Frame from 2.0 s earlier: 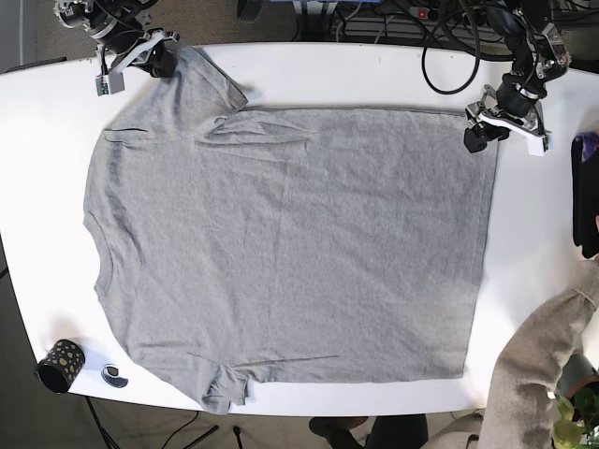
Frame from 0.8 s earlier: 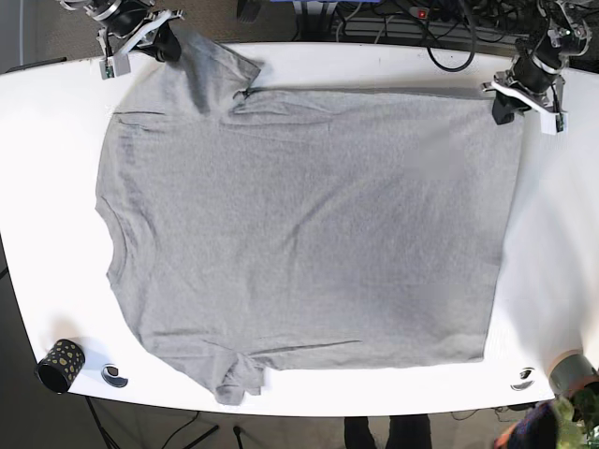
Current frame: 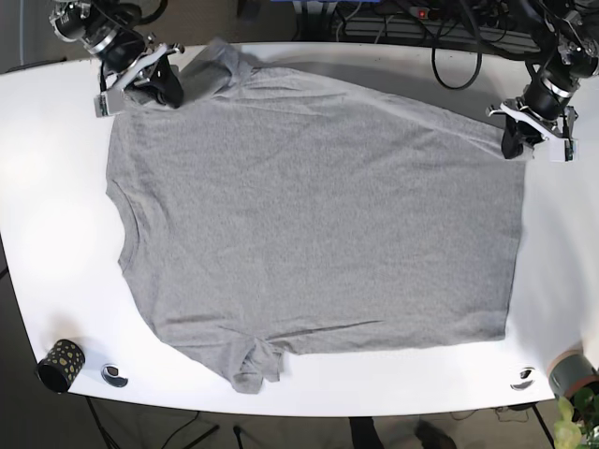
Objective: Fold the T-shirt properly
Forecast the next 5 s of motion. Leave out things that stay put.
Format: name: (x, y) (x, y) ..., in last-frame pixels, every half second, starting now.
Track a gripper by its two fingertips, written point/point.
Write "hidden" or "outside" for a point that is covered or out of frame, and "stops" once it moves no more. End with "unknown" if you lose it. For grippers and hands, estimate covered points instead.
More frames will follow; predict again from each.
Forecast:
grey T-shirt: (307, 210) (308, 230) (310, 243) (310, 254) (310, 258) (309, 258) (308, 258) (308, 258) (309, 258) (309, 257) (323, 216)
robot's left gripper: (513, 150)/(511, 150) (511, 180)/(510, 180) (517, 214)/(516, 214) (503, 229)/(502, 229) (513, 250)/(507, 251) (515, 240)/(489, 243) (533, 205)/(506, 203) (534, 196)/(505, 191) (534, 196)/(506, 193) (511, 197)/(508, 197) (529, 158)/(527, 157)
robot's right gripper: (172, 105)/(172, 105) (161, 179)/(160, 179) (169, 211)/(169, 211) (160, 241)/(159, 241) (165, 253)/(165, 253) (160, 241)/(124, 245) (130, 176)/(94, 181) (138, 170)/(104, 171) (135, 173)/(120, 173) (131, 170)/(128, 170) (127, 131)/(123, 132)

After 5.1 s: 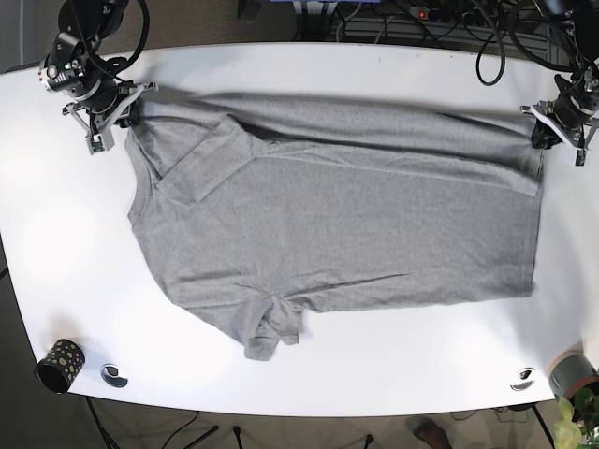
grey T-shirt: (327, 206) (331, 177) stops
robot's left gripper: (539, 149)/(537, 149) (550, 118)/(545, 117) (562, 133)/(539, 127) (563, 185)/(539, 179) (558, 196)/(534, 191) (558, 196)/(534, 190) (557, 196)/(534, 190) (586, 223)/(564, 233) (565, 246)/(537, 262) (547, 254)/(522, 265) (534, 261)/(533, 261)
robot's right gripper: (130, 122)/(126, 123) (135, 91)/(130, 92) (135, 99)/(100, 105) (139, 169)/(104, 174) (169, 240)/(137, 244) (179, 277)/(152, 278) (194, 265)/(167, 268) (199, 265)/(193, 265) stops

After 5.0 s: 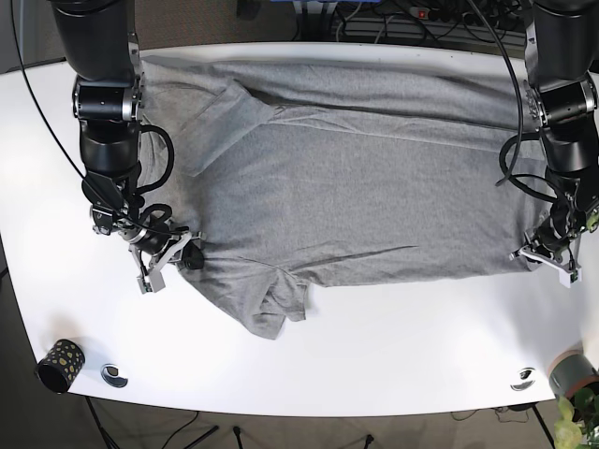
grey T-shirt: (330, 176) (330, 181) (327, 181) (327, 163) (325, 148) (320, 139) (316, 133) stops
robot's left gripper: (534, 261)/(533, 261) (532, 278)/(531, 279) (547, 266)/(546, 266) (544, 252)/(544, 252) (548, 222)/(547, 222) (558, 185)/(557, 185) (564, 160)/(541, 159) (551, 182)/(525, 179) (525, 169)/(499, 163) (526, 157)/(500, 153) (526, 153)/(500, 149)
robot's right gripper: (198, 264)/(195, 264) (198, 280)/(196, 280) (177, 273)/(174, 274) (165, 245)/(162, 246) (149, 204)/(146, 205) (151, 163)/(148, 164) (143, 134)/(110, 141) (152, 158)/(115, 166) (201, 192)/(168, 203) (209, 200)/(179, 208) (203, 201)/(201, 201)

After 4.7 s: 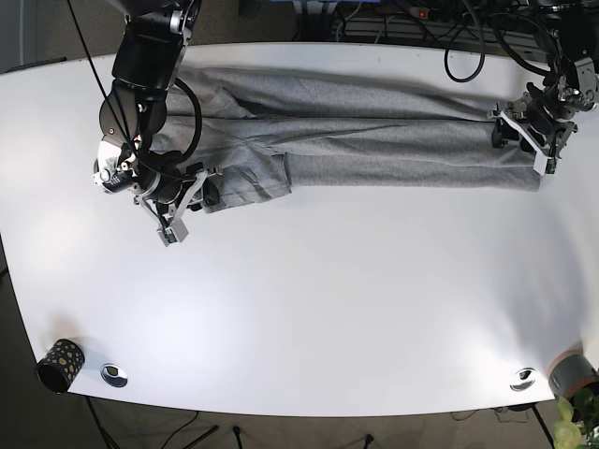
grey T-shirt: (315, 133) (314, 134) (317, 131) (317, 130) (317, 130) (320, 144) (325, 168) (326, 171) (326, 171) (326, 171) (311, 171)
robot's left gripper: (525, 153)/(500, 149) (526, 153)/(501, 150) (526, 154)/(501, 150) (526, 154)/(501, 150) (525, 174)/(498, 170) (524, 160)/(500, 159) (532, 182)/(509, 182) (569, 174)/(536, 183) (543, 172)/(514, 176) (524, 177)/(520, 177) (458, 196)/(453, 194)
robot's right gripper: (211, 200)/(198, 203) (191, 217)/(190, 217) (180, 170)/(178, 171) (153, 141)/(146, 142) (179, 131)/(147, 138) (203, 124)/(173, 132) (209, 165)/(181, 172) stops

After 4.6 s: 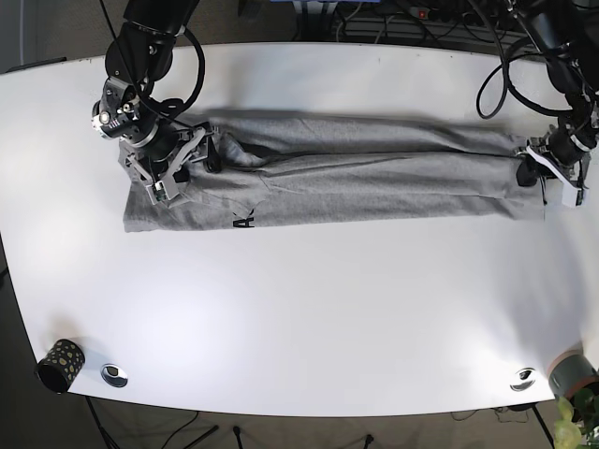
grey T-shirt: (326, 171) (307, 171) (289, 171) (274, 171) (270, 169) (266, 167) (265, 167) (259, 170) (248, 174) (237, 178) (225, 189)
robot's left gripper: (528, 184)/(524, 184) (435, 195)/(430, 193) (367, 193)/(362, 189) (341, 194)/(329, 185) (294, 197)/(272, 168) (405, 211)/(377, 194) (407, 181)/(400, 177) (409, 182)/(402, 178) (422, 176)/(415, 172) (411, 177)/(404, 174) (336, 178)/(330, 174)
robot's right gripper: (209, 165)/(181, 171) (210, 165)/(181, 171) (210, 165)/(181, 171) (210, 165)/(181, 171) (210, 166)/(181, 172) (151, 204)/(120, 205) (110, 190)/(86, 177) (130, 180)/(110, 166) (166, 177)/(146, 171) (139, 177)/(134, 176) (139, 197)/(133, 199)

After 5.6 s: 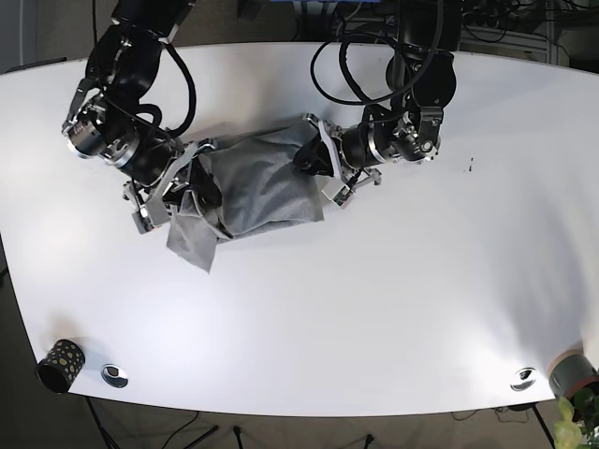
grey T-shirt: (241, 190) (243, 190) (243, 191) (242, 191) (241, 192) (241, 192) (248, 196) (258, 201) (288, 201) (288, 201) (321, 200)
robot's left gripper: (309, 168)/(303, 164) (309, 169)/(303, 164) (322, 176)/(316, 171) (400, 195)/(393, 191) (408, 191)/(401, 187) (304, 197)/(299, 190) (262, 186)/(257, 180) (314, 207)/(307, 199) (369, 253)/(360, 241) (318, 208)/(309, 196) (347, 220)/(337, 210)
robot's right gripper: (210, 205)/(204, 207) (258, 196)/(229, 213) (246, 198)/(204, 221) (245, 183)/(214, 196) (310, 172)/(287, 189) (199, 245)/(178, 252) (185, 245)/(177, 247) (192, 217)/(185, 219) (197, 220)/(189, 224) (192, 228)/(185, 231) (219, 187)/(212, 191)

